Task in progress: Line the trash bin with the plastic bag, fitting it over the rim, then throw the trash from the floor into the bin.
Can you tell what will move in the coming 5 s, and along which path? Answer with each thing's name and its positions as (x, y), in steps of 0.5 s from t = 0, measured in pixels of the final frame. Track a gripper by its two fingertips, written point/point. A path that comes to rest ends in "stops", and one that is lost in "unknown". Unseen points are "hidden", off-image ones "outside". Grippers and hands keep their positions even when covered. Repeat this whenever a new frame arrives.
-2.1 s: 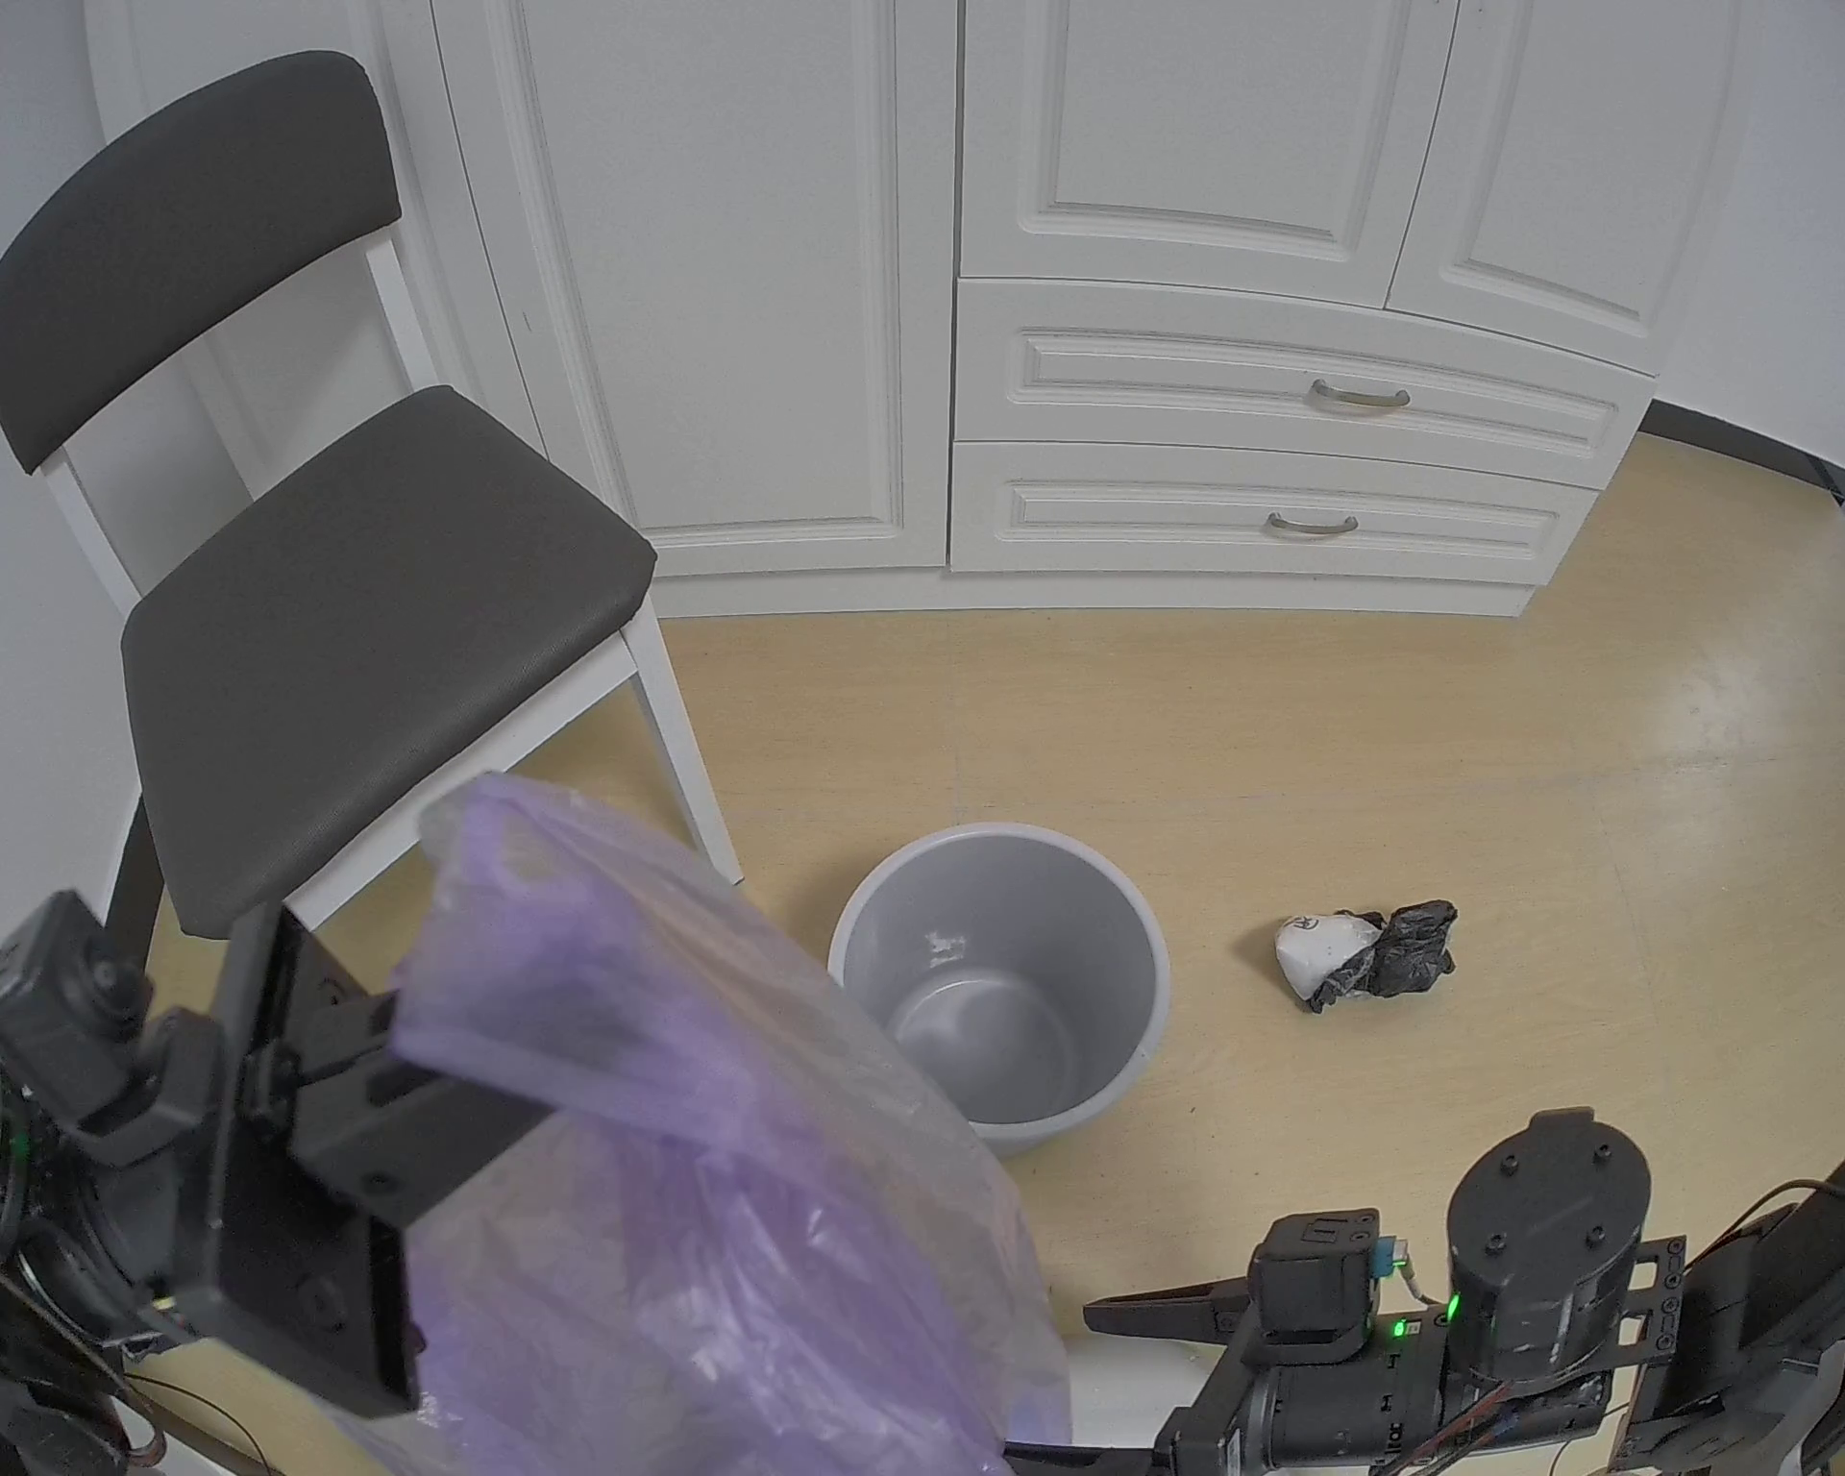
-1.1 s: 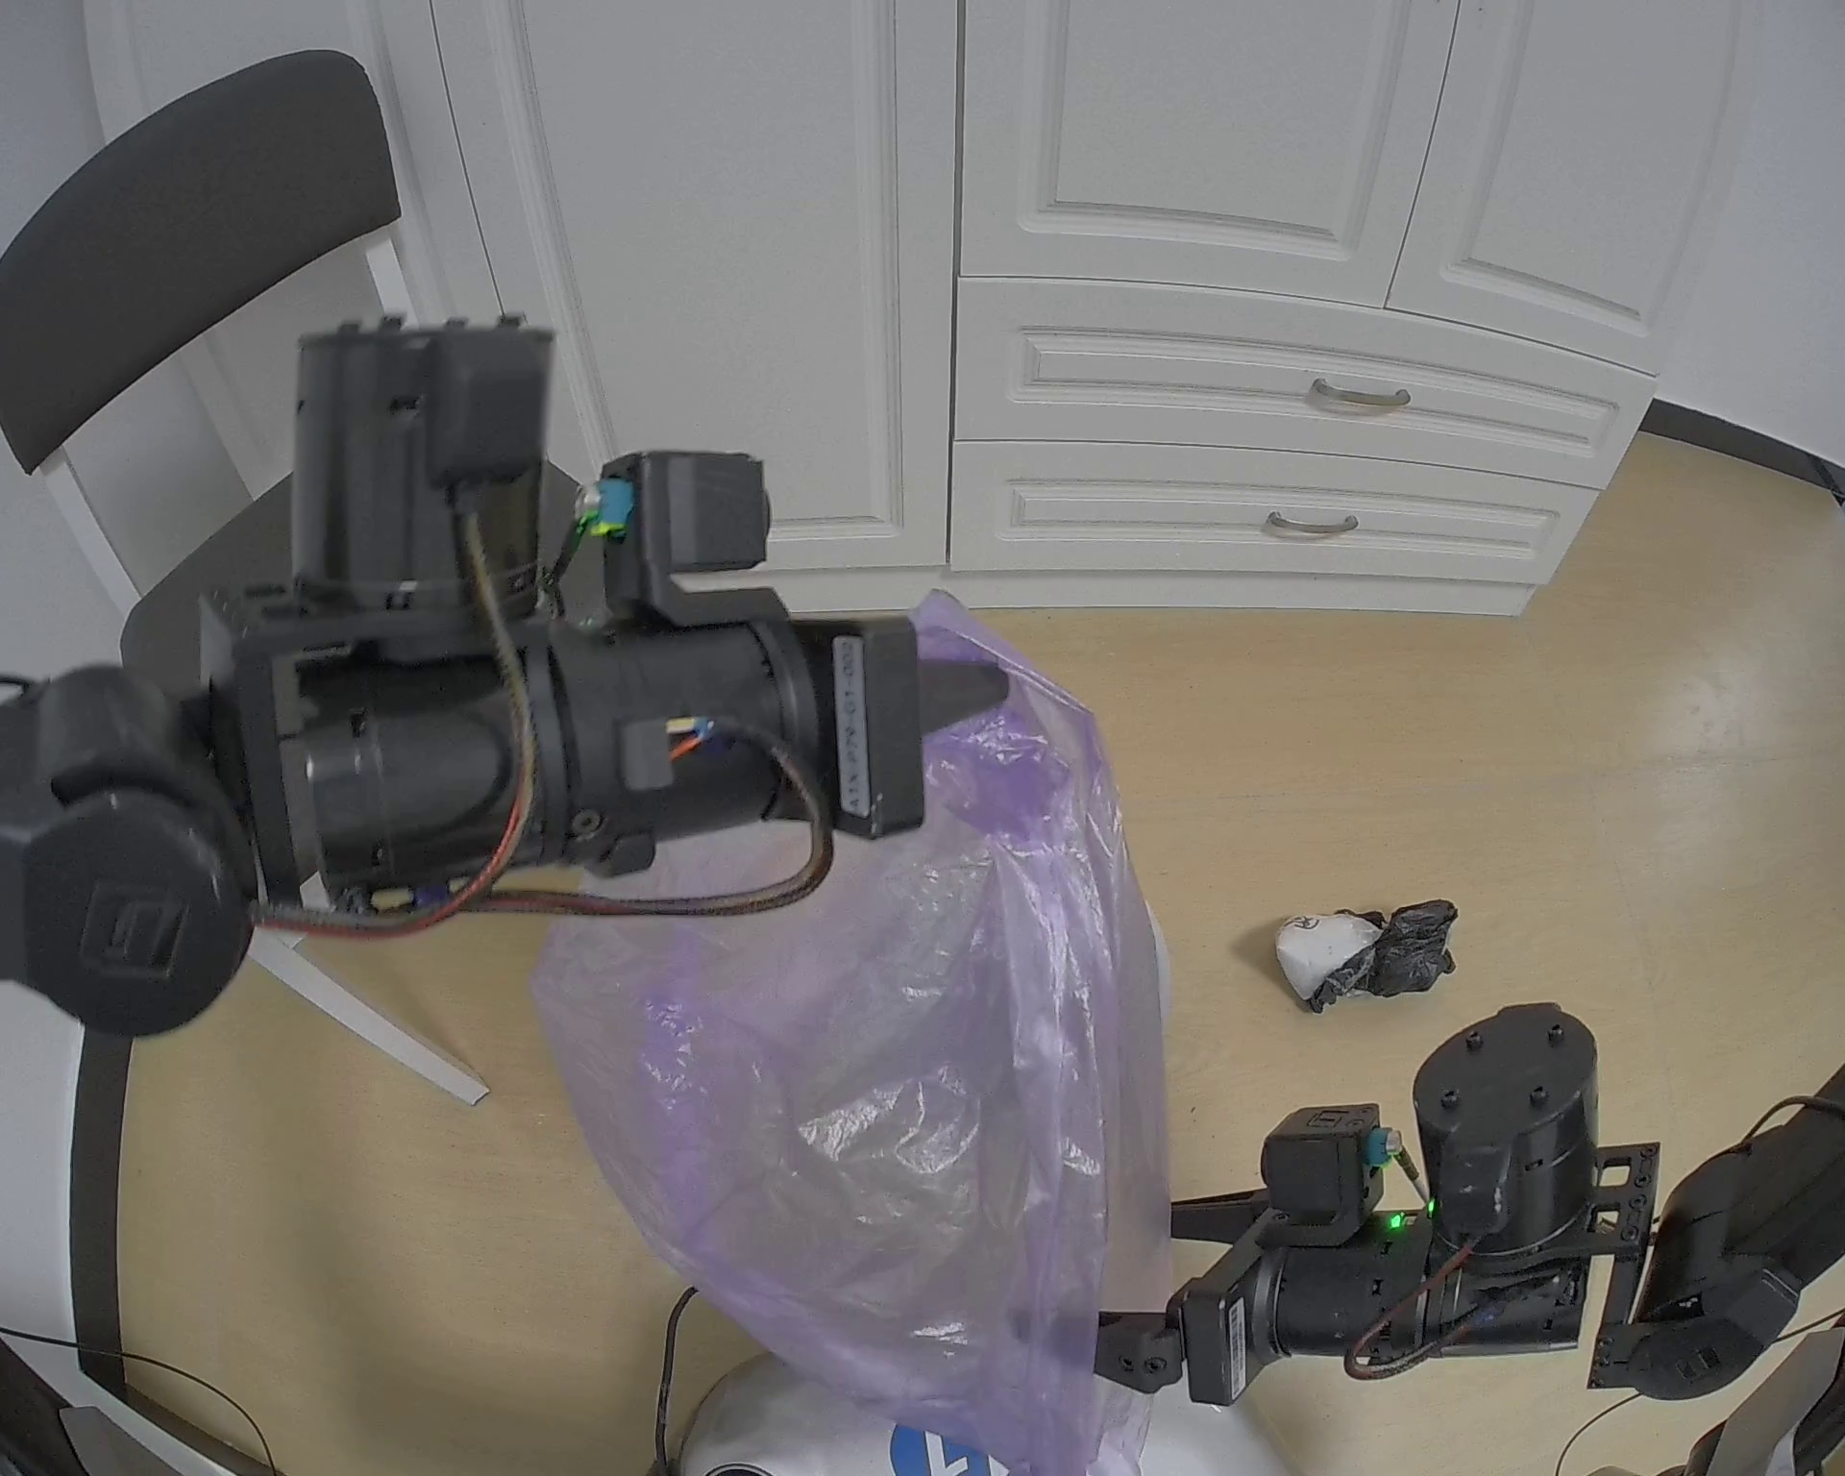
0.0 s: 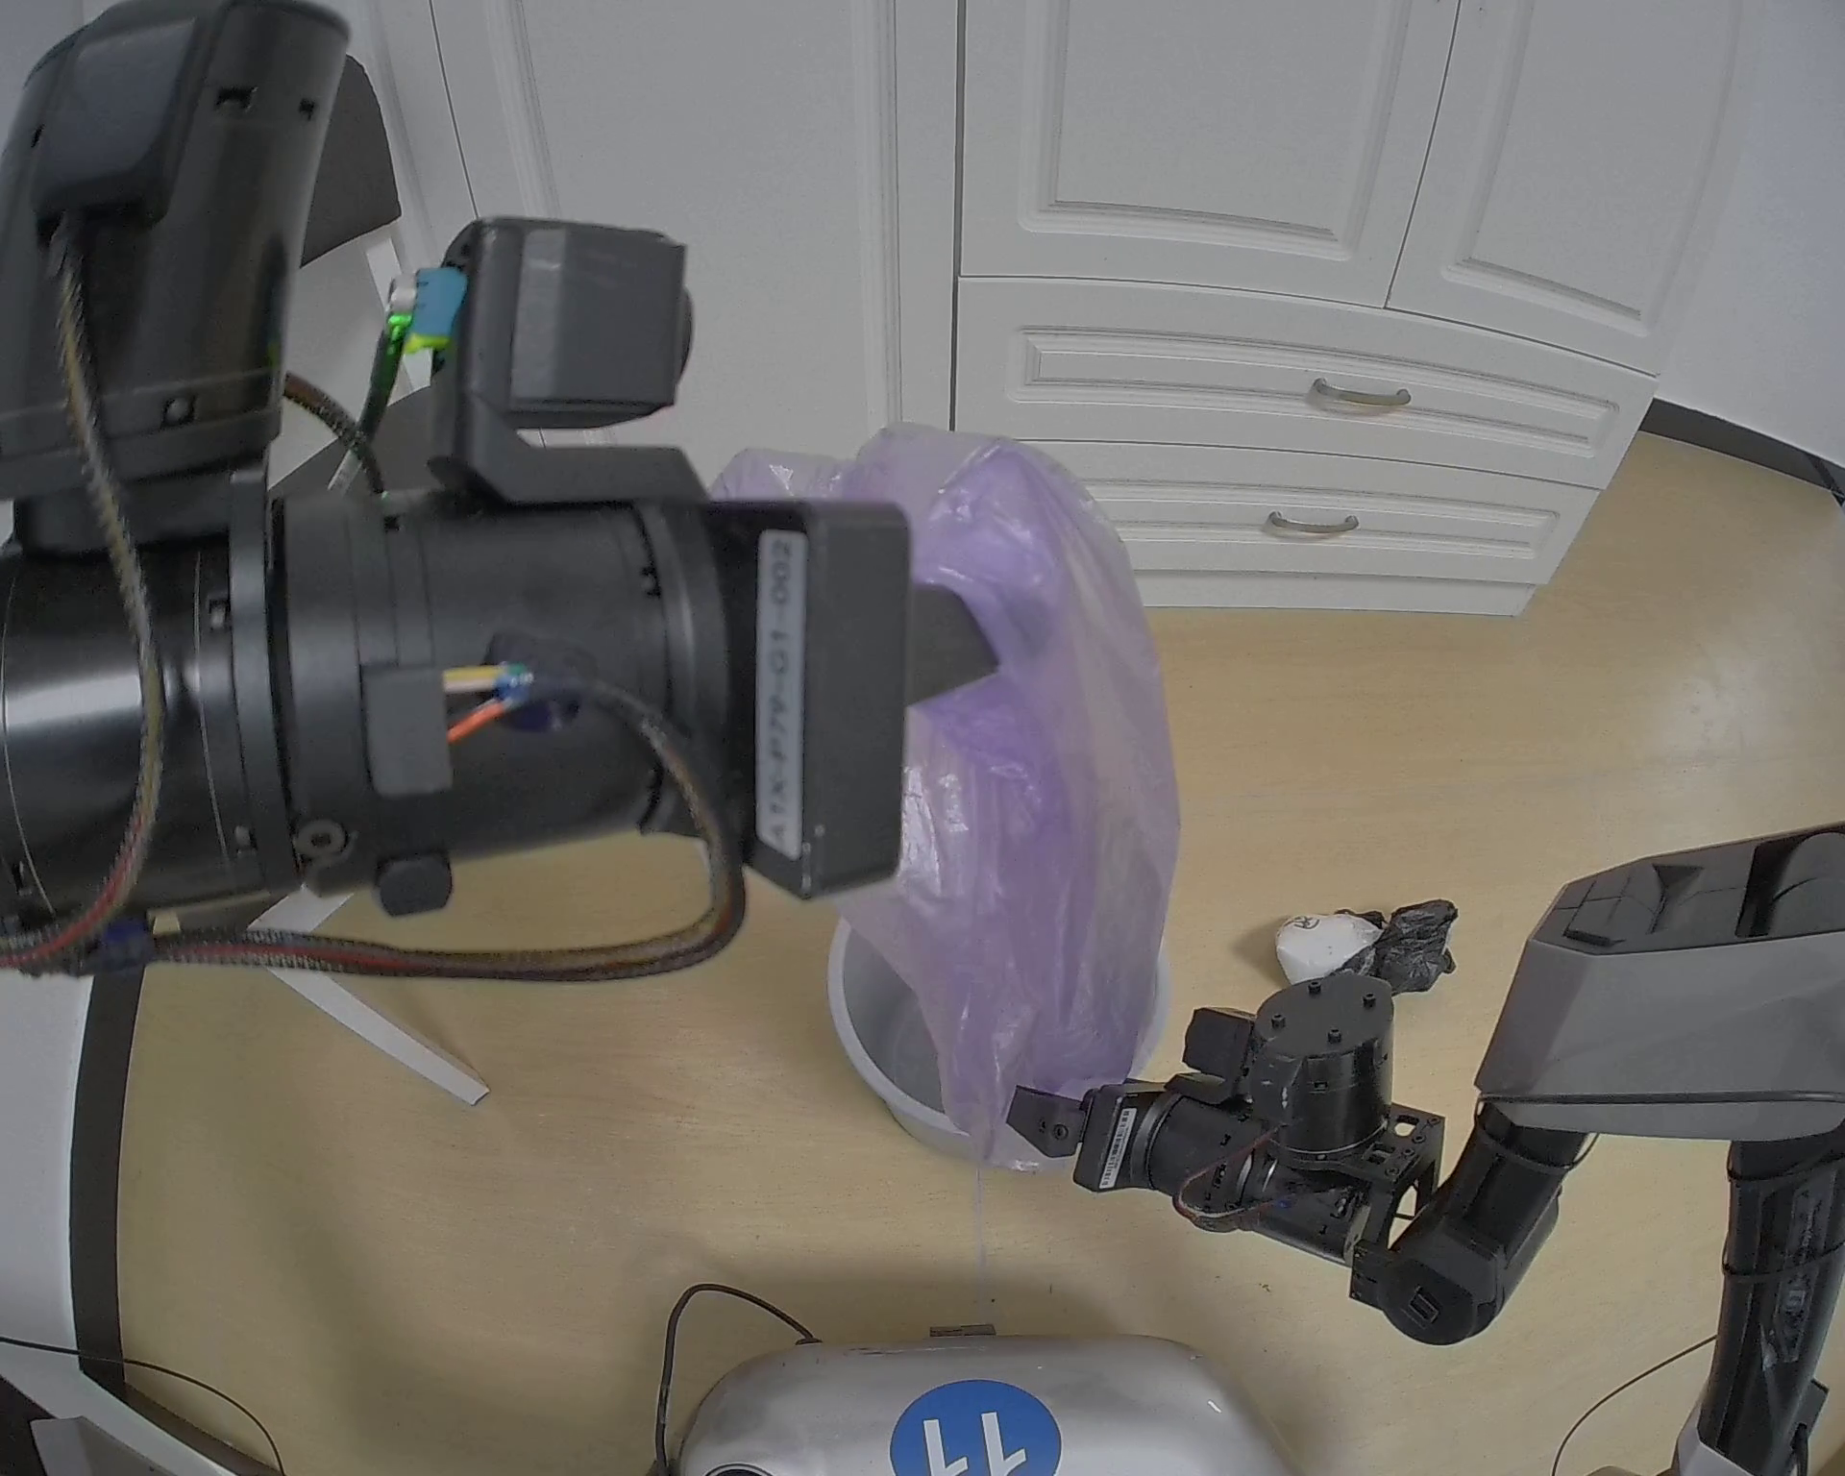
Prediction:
purple plastic bag: (974, 764) (966, 706) (966, 698) (951, 726) (951, 750) (964, 825) (976, 900) (996, 955) (1046, 932) (1070, 930) (1075, 943)
robot's left gripper: (1023, 634)/(1040, 637) (1004, 644)/(1020, 647) (978, 578)/(993, 578) (978, 596)/(993, 596) (958, 595)/(974, 595) (844, 628)/(856, 628) (759, 782)/(770, 783) (736, 829)/(747, 831) (742, 802)/(753, 803) (730, 855)/(742, 857) (719, 882)/(730, 884)
robot's right gripper: (989, 1089)/(1107, 1085) (1035, 957)/(1142, 988) (1075, 892)/(1177, 933) (1096, 874)/(1195, 917) (1107, 891)/(1194, 938) (1159, 908)/(1163, 910) (1221, 977)/(1226, 978) (1284, 937)/(1290, 939) (1363, 904)/(1370, 904) (1400, 933)/(1407, 932) (1415, 967)/(1422, 965)

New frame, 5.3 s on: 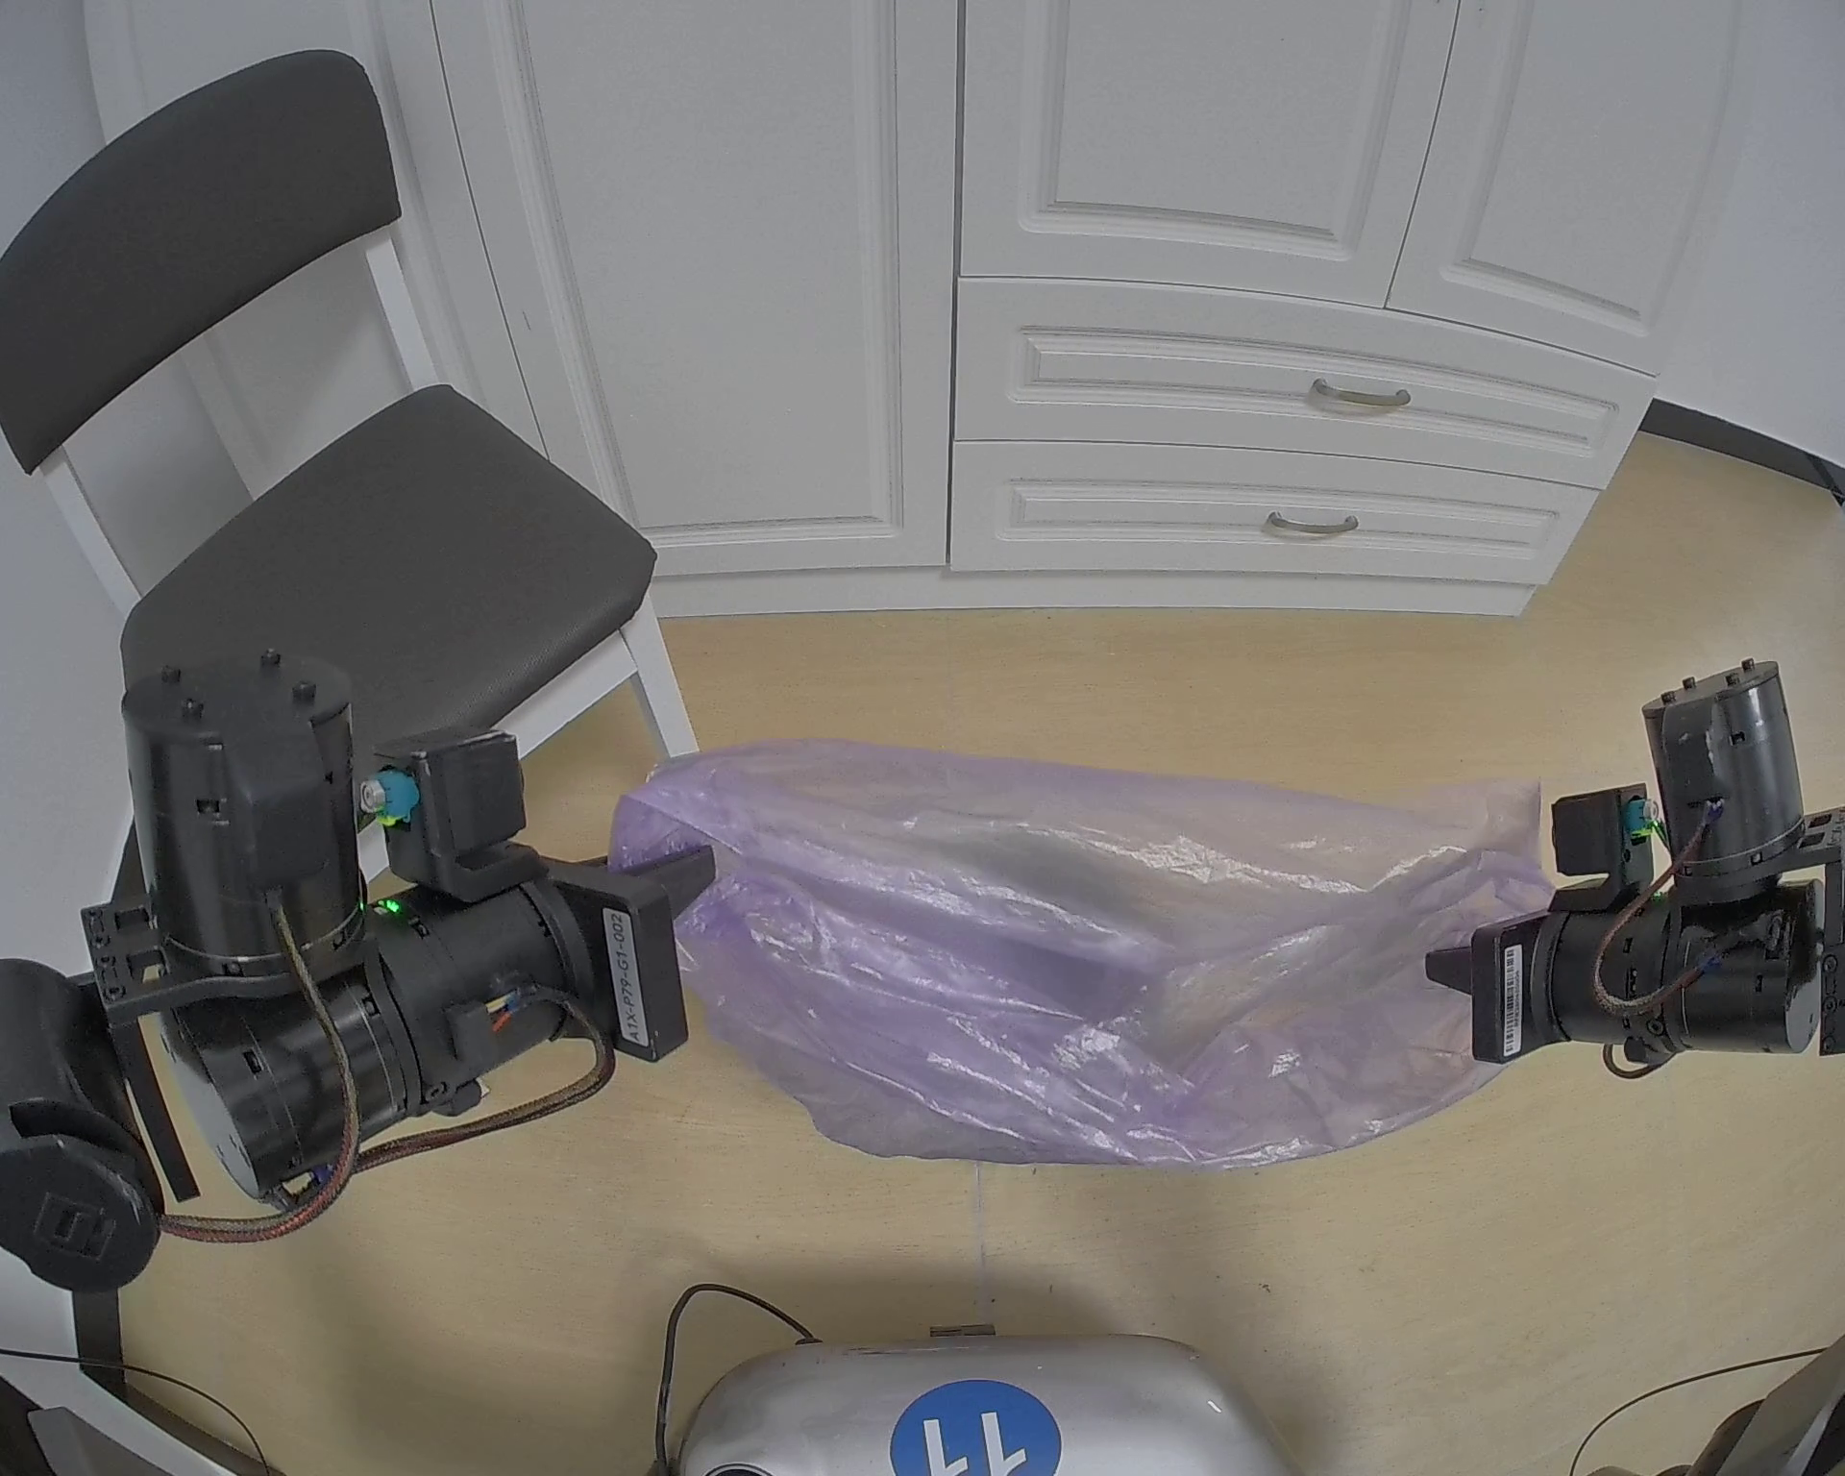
purple plastic bag: (1078, 951) (1073, 939) (1063, 962) (1044, 972) (1032, 972) (1061, 925) (1081, 902) (1064, 936) (1048, 969) (1026, 992) (1018, 987)
robot's left gripper: (699, 869)/(709, 871) (675, 866)/(685, 868) (674, 882)/(685, 884) (660, 868)/(670, 869) (648, 855)/(657, 856) (708, 810)/(718, 812) (981, 847)/(993, 849) (1007, 877)/(1018, 878) (1007, 903)/(1017, 902) (972, 896)/(981, 896) (950, 890)/(957, 887)
robot's right gripper: (1433, 966)/(1440, 964) (1456, 978)/(1463, 976) (1461, 1009)/(1468, 1006) (1462, 1020)/(1468, 1017) (1471, 1041)/(1477, 1038) (1443, 921)/(1449, 917) (1254, 864)/(1261, 860) (1180, 951)/(1187, 945) (1164, 969)/(1171, 965) (1066, 977)/(1073, 974) (1112, 938)/(1118, 937)

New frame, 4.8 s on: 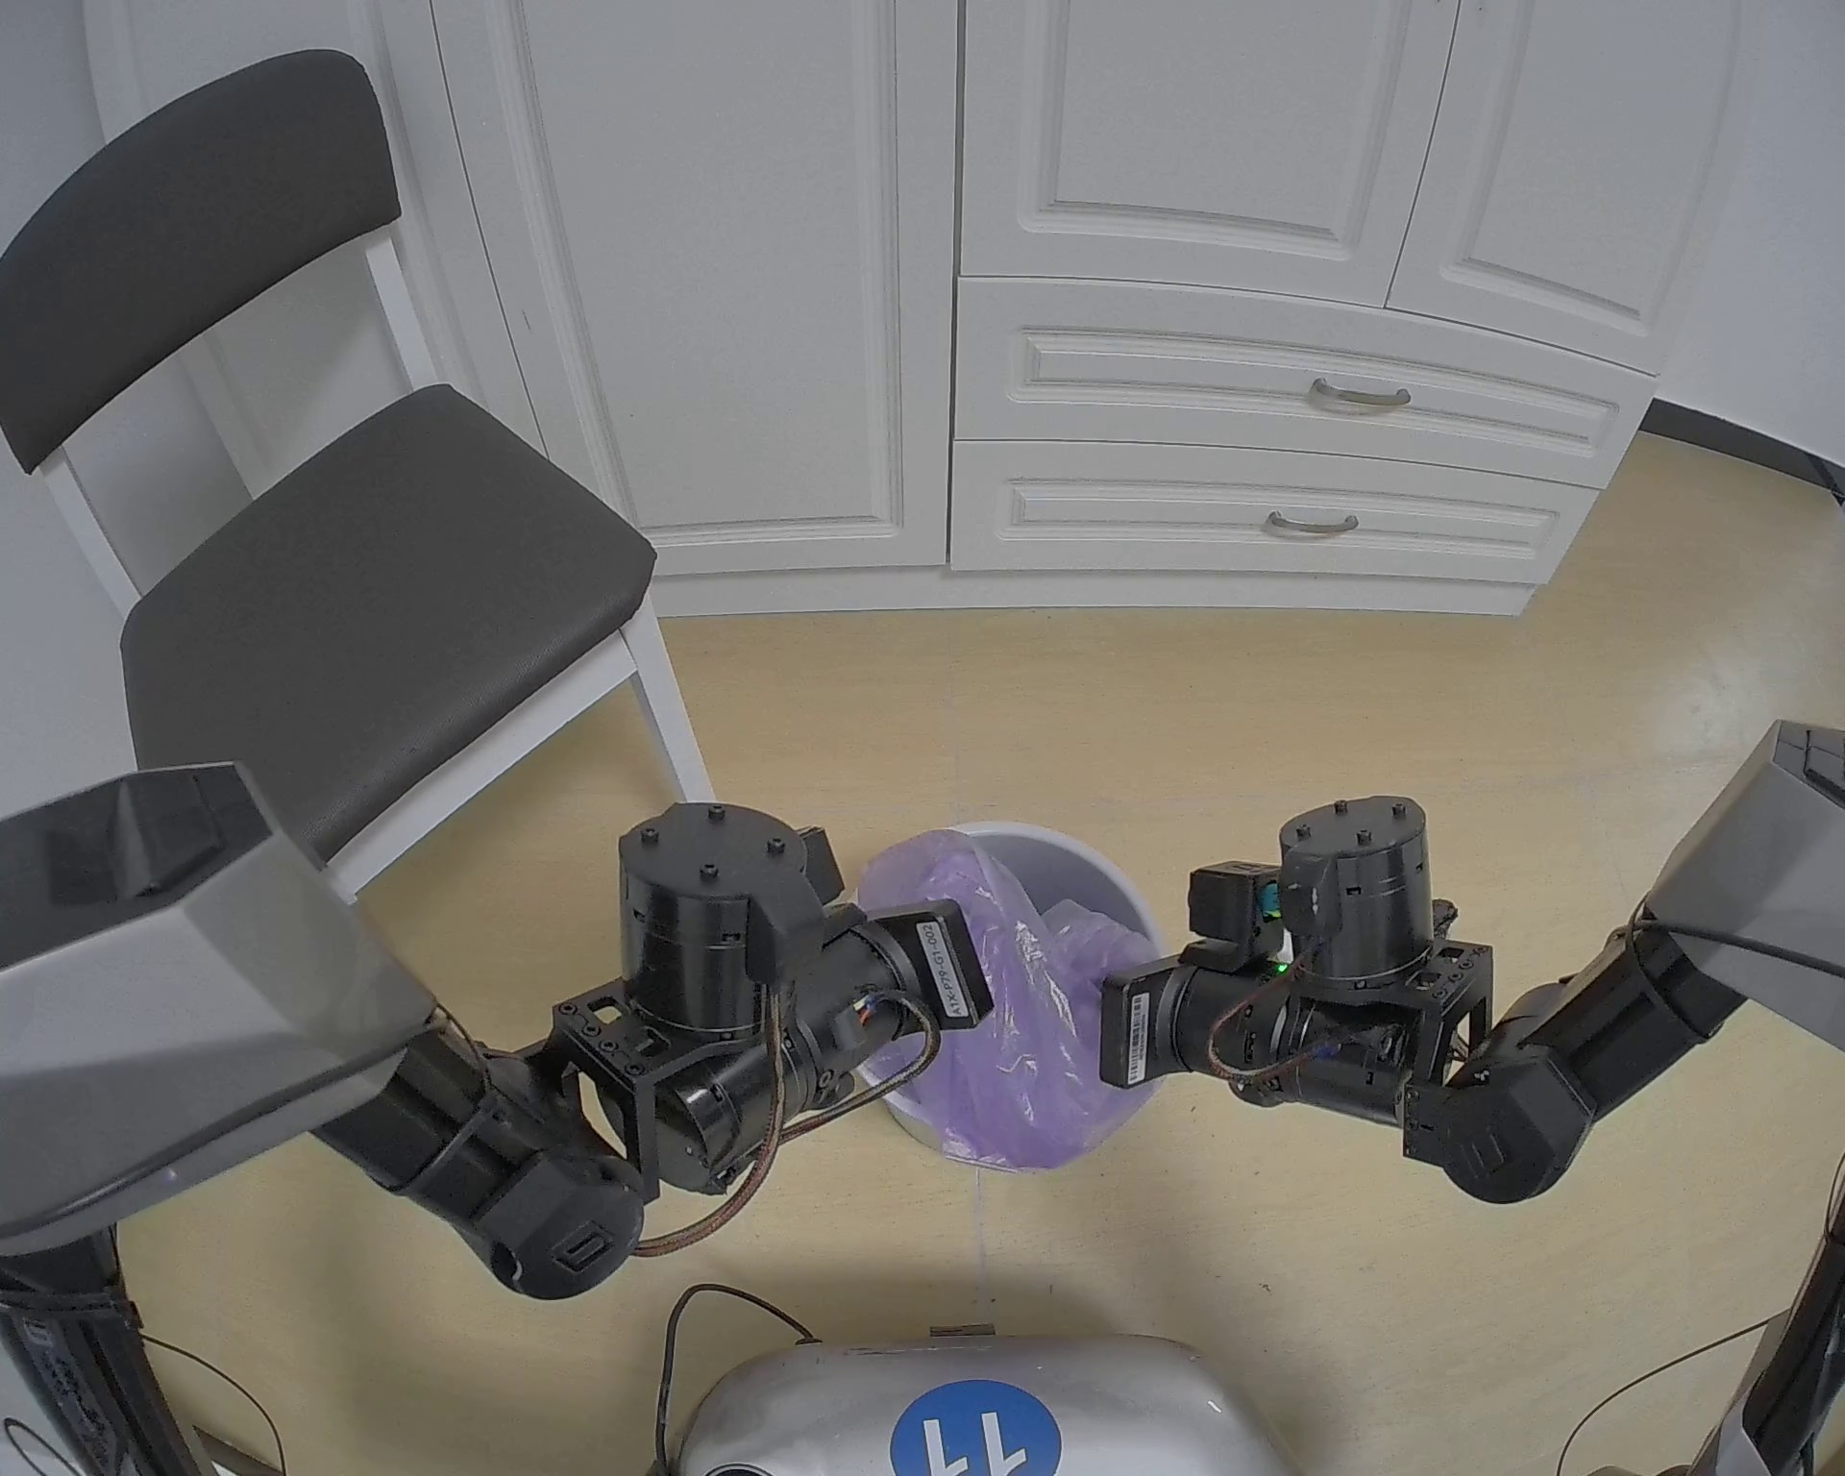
purple plastic bag: (1009, 997) (1032, 972) (1023, 981) (1018, 992) (1026, 999) (1039, 990) (1049, 966) (1055, 947) (1061, 934) (1058, 928) (1046, 948)
robot's left gripper: (960, 909)/(969, 908) (962, 878)/(970, 876) (959, 891)/(965, 887) (942, 938)/(949, 936) (938, 943)/(946, 943) (923, 920)/(931, 920) (882, 887)/(891, 887) (833, 876)/(841, 877) (799, 879)/(807, 879) (761, 870)/(769, 870) (768, 895)/(775, 895)
robot's right gripper: (1071, 975)/(1077, 973) (1127, 926)/(1133, 925) (1095, 947)/(1101, 946) (1089, 969)/(1095, 968) (1097, 964)/(1103, 964) (1161, 924)/(1168, 923) (1260, 890)/(1267, 888) (1314, 885)/(1320, 882) (1356, 878)/(1362, 875) (1376, 897)/(1382, 894) (1362, 953)/(1368, 949)

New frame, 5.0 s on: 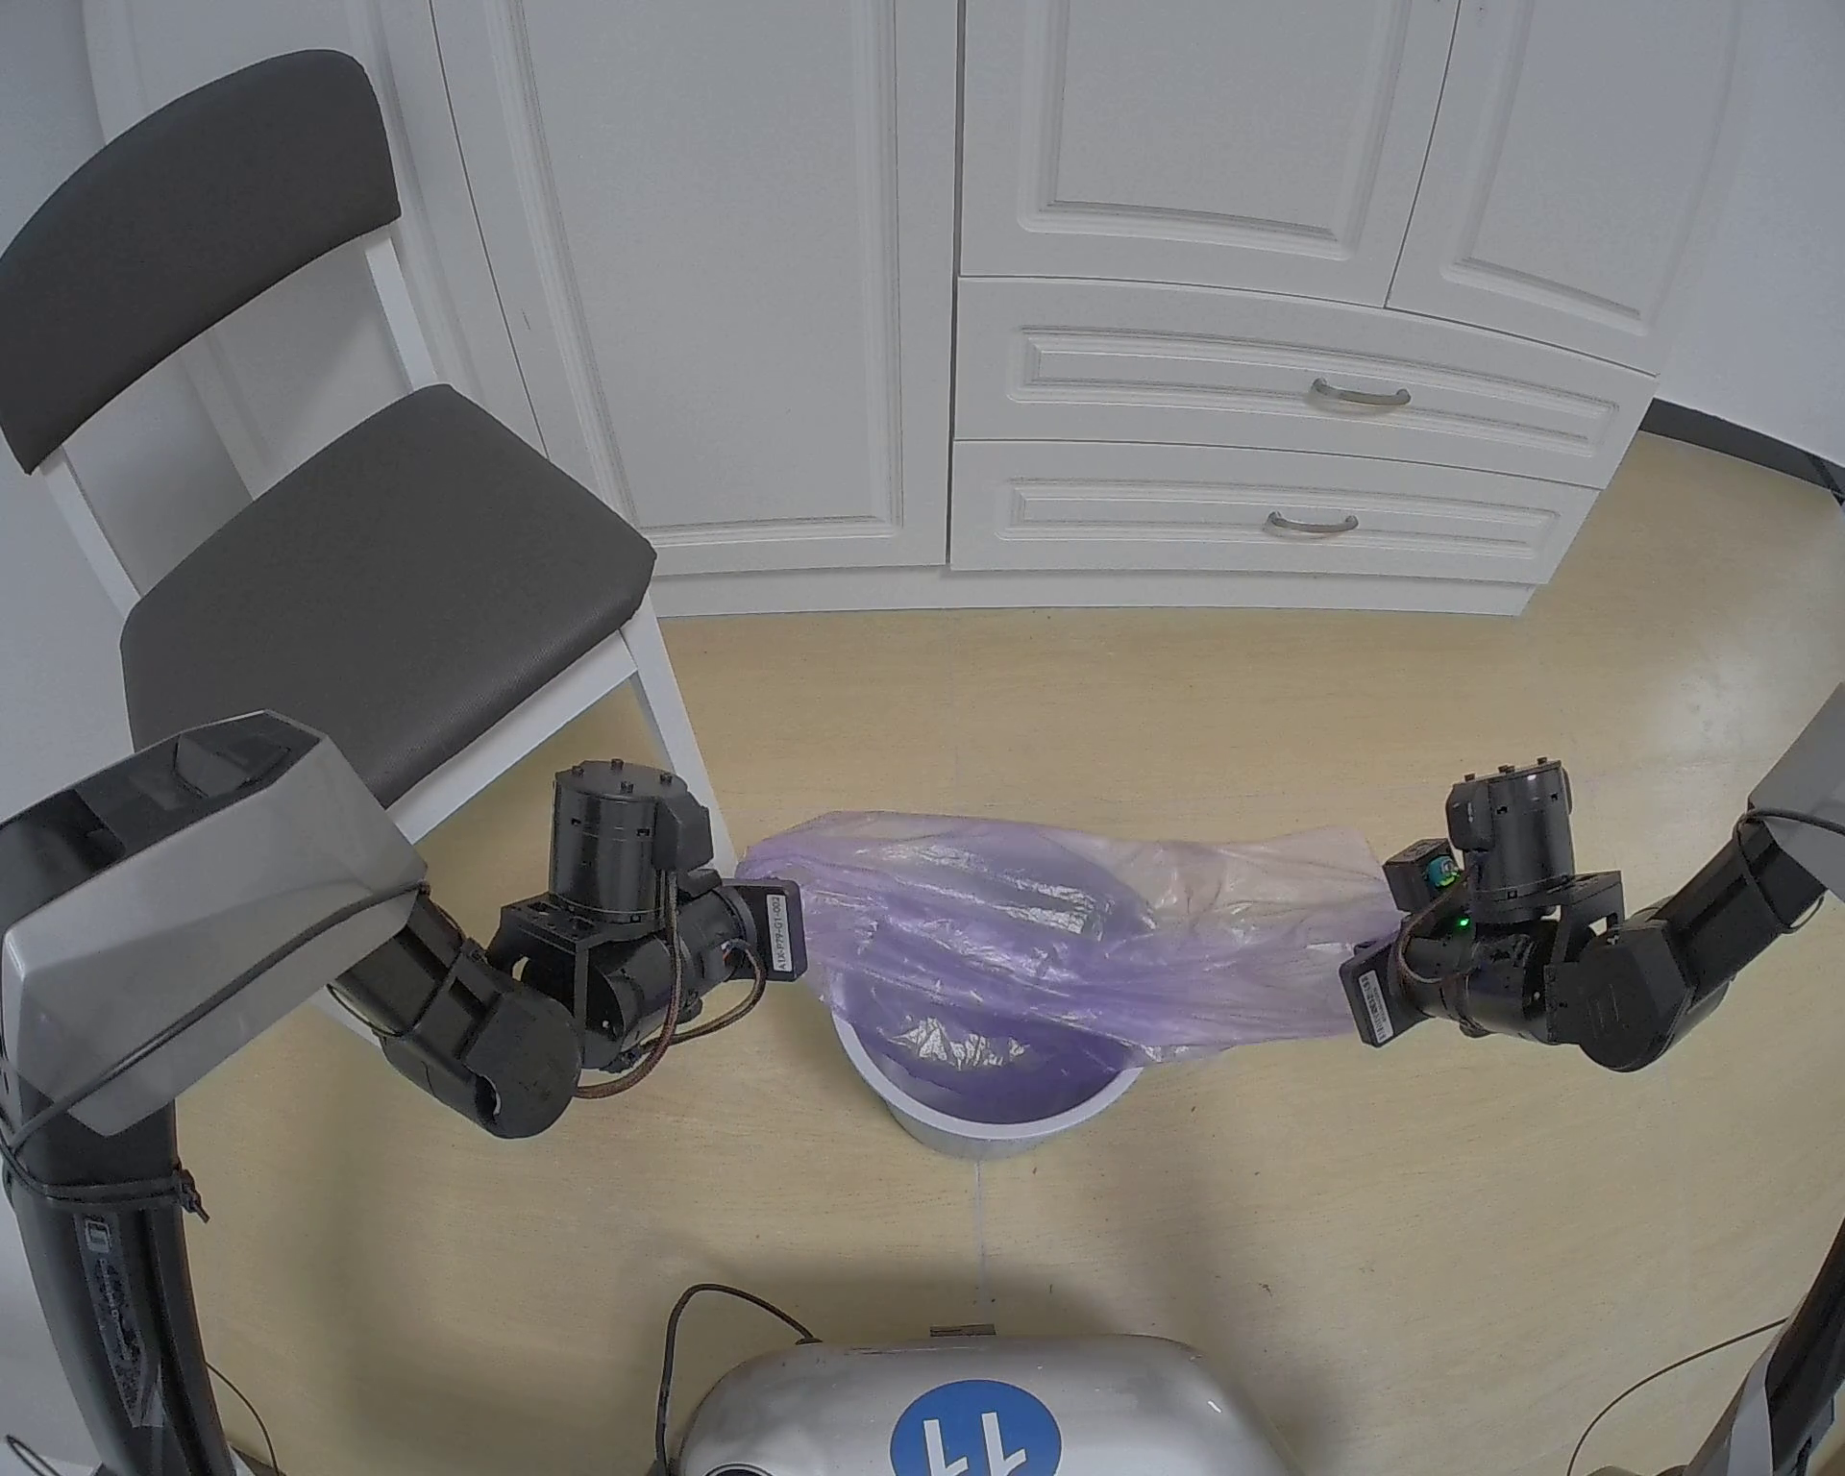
purple plastic bag: (1046, 948) (1043, 993) (1039, 1038) (1026, 1067) (996, 1077) (980, 1061) stops
robot's left gripper: (768, 895)/(775, 895) (832, 946)/(839, 945) (761, 1043)/(768, 1044) (708, 1101)/(715, 1103) (705, 1116)/(712, 1118) (720, 1047)/(727, 1049) (725, 1052)/(732, 1054) (722, 1050)/(729, 1053) (716, 1048)/(723, 1050) (698, 1038)/(705, 1040) (703, 1012)/(710, 1014)
robot's right gripper: (1362, 953)/(1368, 949) (1319, 961)/(1325, 958) (1341, 1060)/(1346, 1056) (1357, 1137)/(1361, 1131) (1273, 1157)/(1278, 1151) (1237, 1146)/(1242, 1142) (1232, 1129)/(1238, 1125) (1201, 1166)/(1303, 1075) (1207, 1132)/(1294, 1045) (1228, 1100)/(1311, 1018) (1134, 1076)/(1245, 978)

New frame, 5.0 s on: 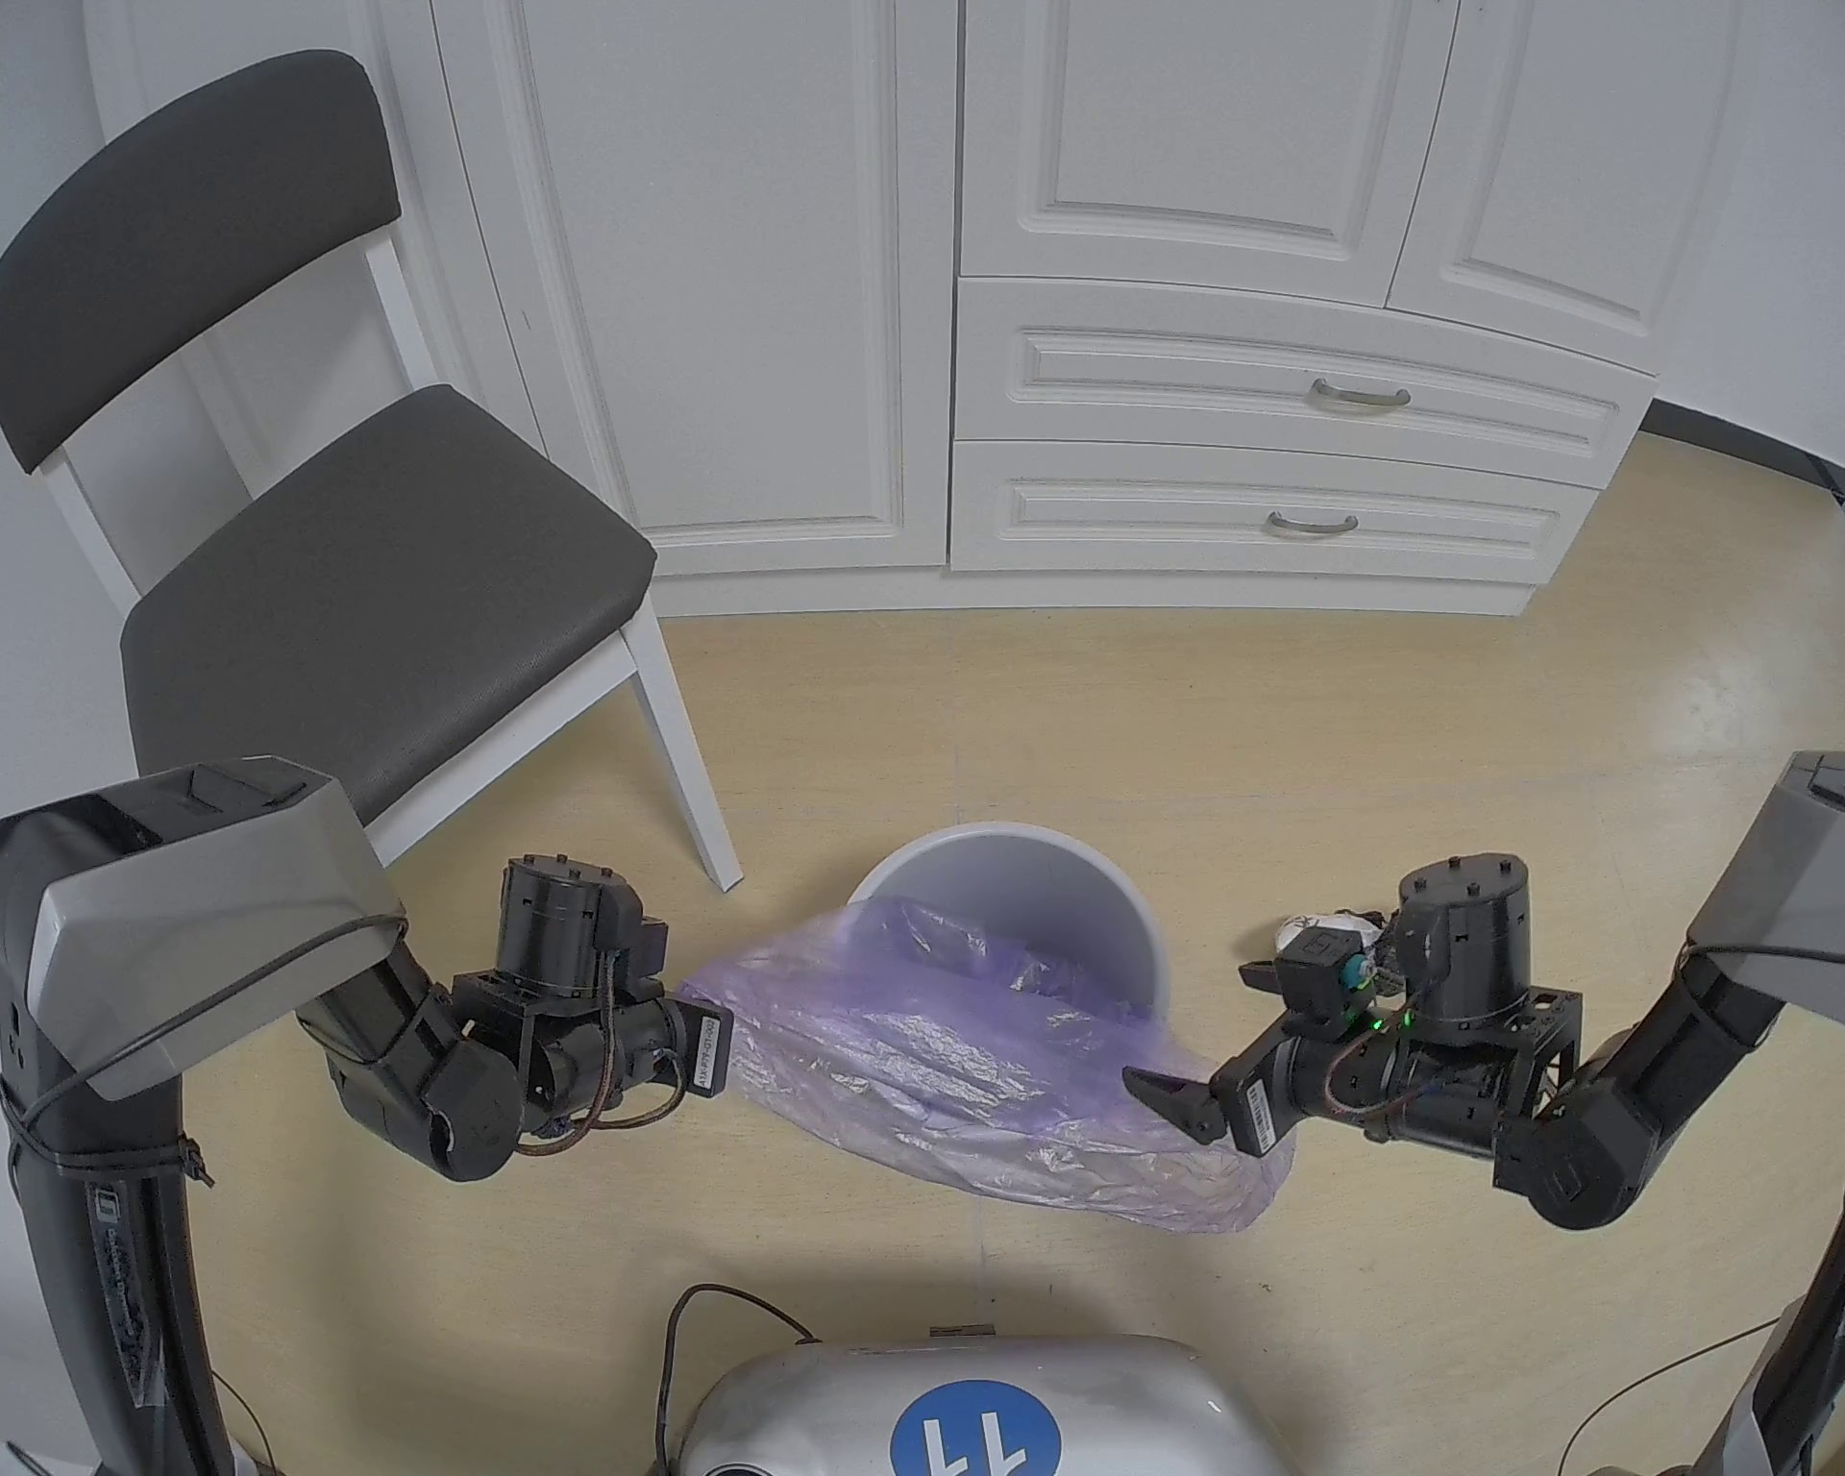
purple plastic bag: (983, 1067) (981, 1064) (979, 1061) (976, 1056) (986, 1032) (995, 1008) (997, 980) (999, 959) (1007, 968) stops
robot's left gripper: (703, 1012)/(710, 1014) (713, 1008)/(720, 1010) (661, 1001)/(770, 1030) (646, 997)/(777, 1034) (648, 990)/(781, 1029) (644, 954)/(779, 991) (653, 940)/(791, 981) (686, 941)/(828, 987) (724, 933)/(873, 980) (787, 970)/(939, 1019) (775, 948)/(919, 982)
robot's right gripper: (1134, 1076)/(1245, 978) (1074, 1127)/(1187, 1017) (1078, 1129)/(1191, 1024) (1099, 1123)/(1209, 1024) (1152, 1057)/(1174, 1039) (1146, 911)/(1153, 909) (1108, 779)/(1115, 779) (1052, 736)/(1154, 758) (1043, 815)/(1170, 817) (1148, 881)/(1275, 844) (1169, 902)/(1292, 860)

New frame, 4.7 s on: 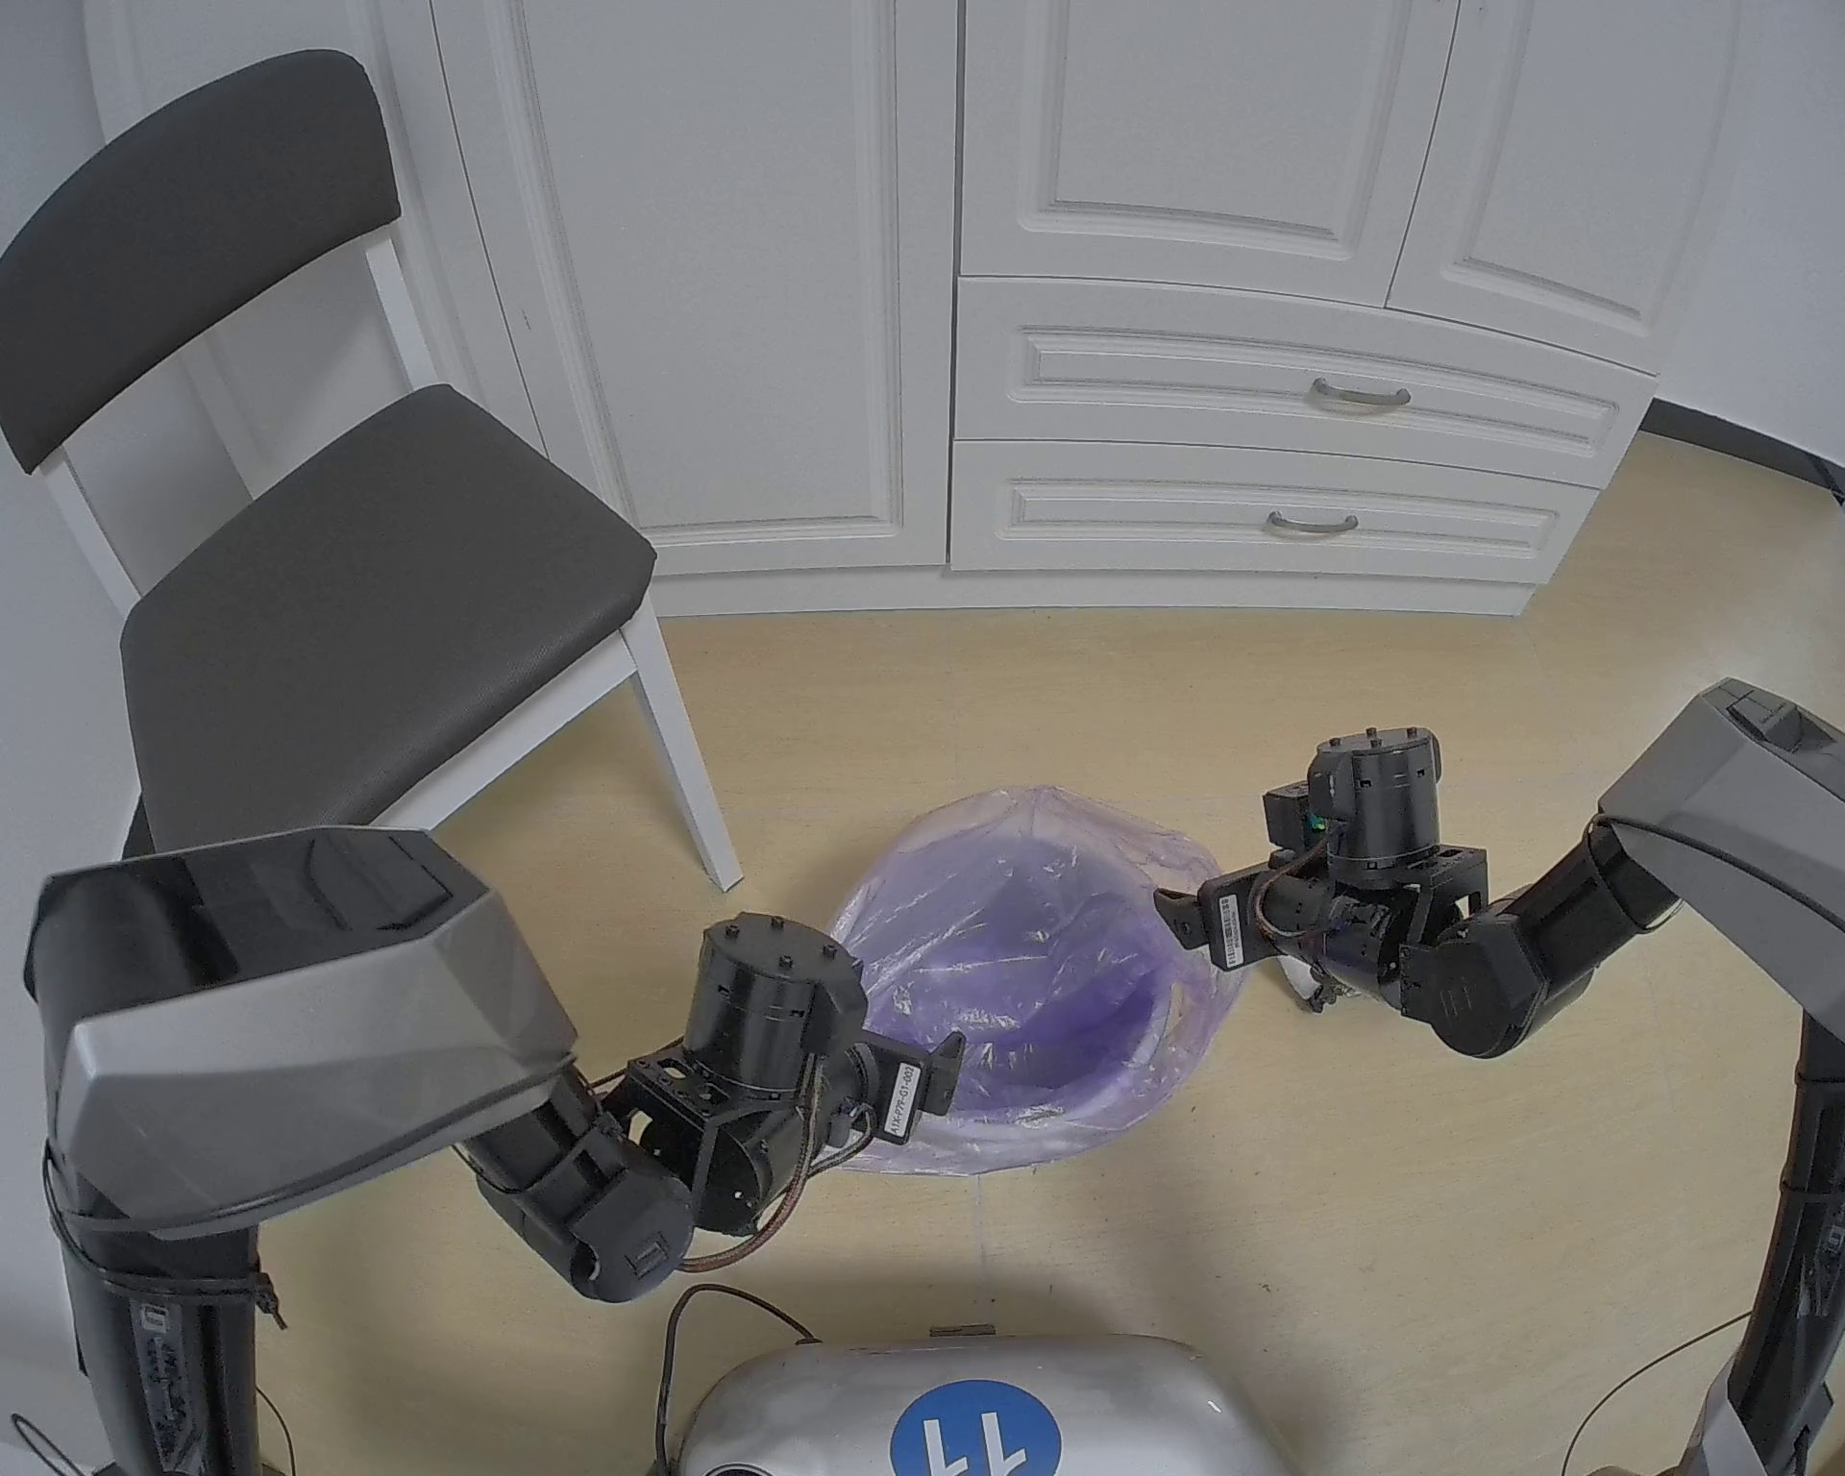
purple plastic bag: (1018, 980) (1012, 974) (1003, 963) (995, 960) (989, 982) (982, 1003) stops
robot's left gripper: (804, 996)/(952, 1045) (732, 891)/(874, 911) (702, 856)/(837, 852) (691, 861)/(818, 843) (670, 911)/(786, 882) (677, 969)/(796, 941) (673, 977)/(792, 952) (662, 966)/(784, 939) (648, 926)/(783, 902) (674, 895)/(817, 880) (687, 908)/(833, 901)
robot's right gripper: (1165, 897)/(1289, 856) (1179, 893)/(1300, 856) (1194, 891)/(1309, 860) (1175, 875)/(1286, 868) (1157, 906)/(1263, 910) (1172, 956)/(1279, 956) (1172, 991)/(1277, 991) (1209, 934)/(1317, 935) (1232, 860)/(1346, 863) (1113, 896)/(1242, 873) (1080, 937)/(1086, 936)

